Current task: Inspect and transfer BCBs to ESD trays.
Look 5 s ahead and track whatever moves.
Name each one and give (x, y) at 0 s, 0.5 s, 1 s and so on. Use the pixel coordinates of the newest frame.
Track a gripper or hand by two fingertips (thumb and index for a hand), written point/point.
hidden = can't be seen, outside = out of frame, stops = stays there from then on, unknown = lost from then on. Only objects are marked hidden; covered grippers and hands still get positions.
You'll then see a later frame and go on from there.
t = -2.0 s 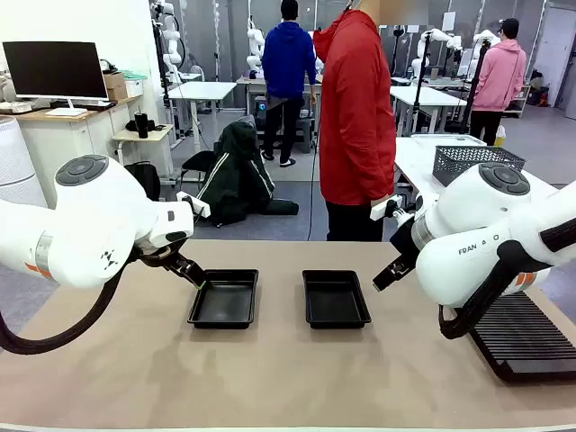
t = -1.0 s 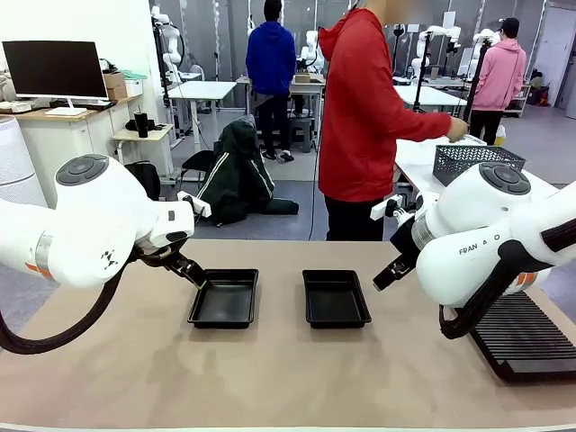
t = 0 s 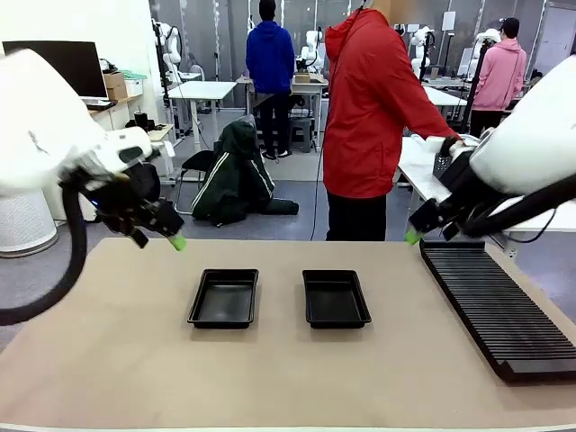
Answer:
hand on the left: (477, 165)/(483, 170) (484, 146)/(490, 145) (470, 115)/(475, 112) (459, 109)/(462, 113) (451, 111)/(456, 118) (428, 137)/(428, 141) (430, 131)/(431, 135) (445, 115)/(447, 120) (458, 114)/(462, 120) (463, 117)/(465, 121) (464, 118)/(466, 122)
hand on the right: outside outside (465, 106)/(473, 102) (453, 107)/(460, 103) (451, 108)/(463, 100) (442, 116)/(461, 105) (444, 115)/(463, 105) (448, 114)/(460, 111) (449, 110)/(455, 108) (452, 114)/(457, 113) (452, 115)/(458, 114)
robot's left gripper: (180, 248)/(145, 245) (134, 204)/(98, 215) (95, 177)/(59, 196) (68, 150)/(31, 173) (67, 131)/(33, 160) (65, 128)/(30, 157) (50, 111)/(11, 140) stops
robot's right gripper: (445, 237)/(411, 239) (508, 210)/(469, 194) outside/(553, 164) outside outside outside stops

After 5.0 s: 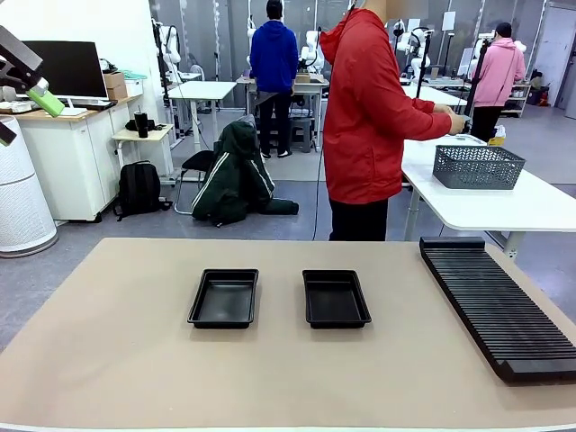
green circuit board: (460, 120) (457, 120) (456, 120) (457, 115) (459, 113) (460, 113) (459, 114) (453, 109) (439, 106) (410, 125) (394, 150)
hand on the left: (464, 118)/(466, 122) (463, 118)/(467, 123) (463, 117)/(468, 124) (466, 112)/(466, 120) (465, 114)/(463, 120) (464, 116)/(462, 121) (463, 116)/(461, 121) (454, 111)/(455, 116) (438, 109)/(441, 115) (408, 129)/(409, 139) (374, 138)/(376, 158)
hand on the right: (452, 115)/(458, 114) outside outside outside outside outside outside outside (430, 105)/(443, 102) (410, 123)/(419, 123) (400, 142)/(407, 144)
robot's left gripper: (53, 110)/(9, 137) (53, 110)/(9, 137) (53, 110)/(9, 137) (53, 110)/(9, 137) (54, 110)/(9, 136) (66, 104)/(22, 130) (68, 95)/(26, 122) (69, 95)/(26, 122) (69, 95)/(26, 122) (64, 98)/(20, 128) (56, 87)/(11, 118)

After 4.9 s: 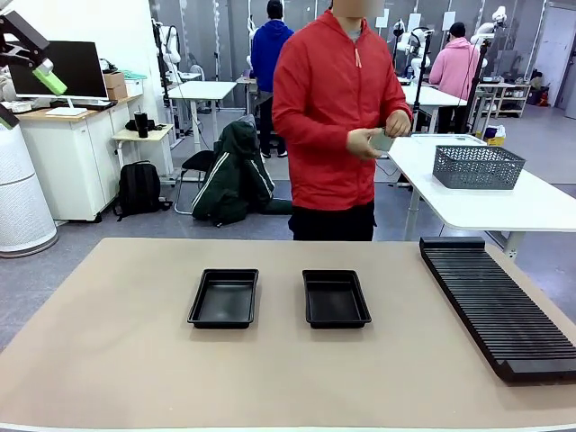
green circuit board: (382, 140) (445, 189) (484, 232) (487, 266) (488, 281) stops
hand on the left: (382, 131)/(383, 154) (346, 165)/(349, 172) (324, 188)/(330, 186) (325, 195)/(333, 193) (324, 198)/(333, 196) (314, 206)/(321, 201) (316, 207)/(321, 202) (339, 203)/(342, 199) (388, 182)/(389, 186) (448, 131)/(448, 136) (470, 157)/(475, 159)
hand on the right: (388, 132)/(394, 135) (449, 178)/(458, 182) (488, 220)/(496, 224) (492, 254)/(496, 259) (491, 268)/(501, 275) (468, 215)/(473, 226) (402, 208)/(406, 214) (386, 199)/(390, 205) outside outside outside
robot's left gripper: (58, 90)/(14, 121) (55, 78)/(10, 108) (58, 76)/(13, 104) stops
robot's right gripper: outside outside outside outside outside outside outside outside/(574, 145) (552, 205)/(547, 226) (520, 228)/(536, 258) (497, 239)/(514, 269)

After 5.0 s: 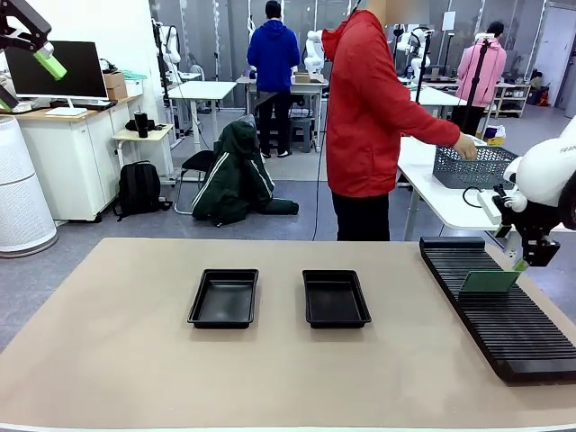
green circuit board: hidden hidden hidden (474, 134) (469, 129) (465, 121) (466, 118) (467, 119) (468, 116) (462, 118) (463, 119)
hand on the left: (470, 157)/(475, 159) (473, 165)/(481, 167) (477, 165)/(484, 167) (479, 142)/(485, 141) (475, 124)/(480, 125) (472, 108)/(478, 115) (451, 131)/(452, 136) (451, 131)/(452, 136) (448, 127)/(450, 132) (456, 121)/(459, 126) (465, 118)/(468, 123)
hand on the right: outside outside outside outside outside (462, 111)/(475, 106) (456, 121)/(475, 110) (457, 121)/(476, 111) (459, 120)/(477, 108) (455, 116)/(464, 110) (454, 114)/(460, 112)
robot's right gripper: (497, 239)/(514, 269) (489, 250)/(504, 280) (485, 259)/(500, 287) (485, 258)/(500, 287) (482, 261)/(496, 287) (486, 267)/(498, 288) (488, 270)/(496, 284) (489, 274)/(493, 281) stops

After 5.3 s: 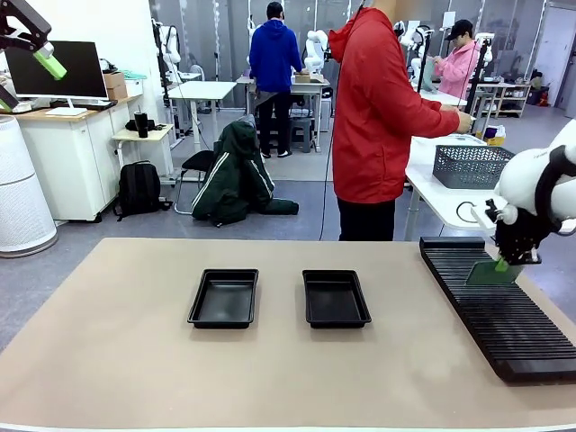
green circuit board: (495, 273) (541, 216) (559, 177) (574, 146) (569, 149) (507, 164) (409, 188) (321, 214) (273, 237) (237, 255) (222, 276)
hand on the left: (469, 118)/(472, 122) (471, 118)/(473, 122) (471, 117)/(474, 122) (472, 117)/(475, 121) (471, 116)/(474, 122) (469, 115)/(472, 121) outside outside (469, 115)/(468, 121) outside (450, 107)/(453, 112)
hand on the right: (456, 113)/(462, 112) (458, 113)/(464, 112) (458, 113)/(464, 112) (458, 113)/(464, 112) outside (439, 117)/(445, 115) outside outside outside outside (436, 94)/(447, 90)
robot's right gripper: (499, 266)/(499, 267) (541, 212)/(541, 213) outside outside outside (520, 159)/(521, 160) (402, 179)/(402, 179) (323, 211)/(322, 211) (274, 234)/(273, 233) (243, 252)/(243, 251) (230, 273)/(230, 272)

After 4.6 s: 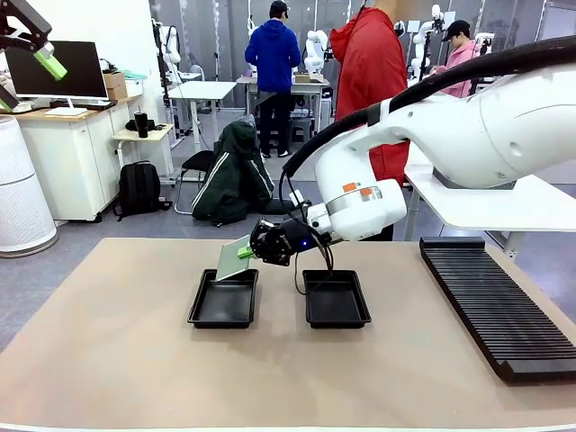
green circuit board: (234, 258) (219, 281) (218, 289) (218, 292) (218, 292) (222, 297) (227, 299) (230, 301) stops
hand on the left: outside (450, 107)/(453, 112) (428, 120)/(430, 126) outside (334, 185)/(340, 183) (329, 190)/(336, 188) (326, 195)/(333, 193) outside outside outside outside
hand on the right: outside (436, 94)/(447, 90) (432, 108)/(441, 107) outside outside (483, 250)/(491, 255) (487, 260)/(495, 266) (460, 241)/(466, 247) (415, 206)/(419, 211) (392, 197)/(394, 203) outside
robot's right gripper: (241, 255)/(241, 255) (228, 276)/(227, 275) (226, 285)/(226, 285) (227, 286)/(227, 285) (227, 286)/(227, 285) (232, 292)/(225, 284) (242, 295)/(225, 281) (251, 286)/(222, 267) (266, 280)/(232, 266) (277, 271)/(240, 261) (279, 268)/(241, 258)

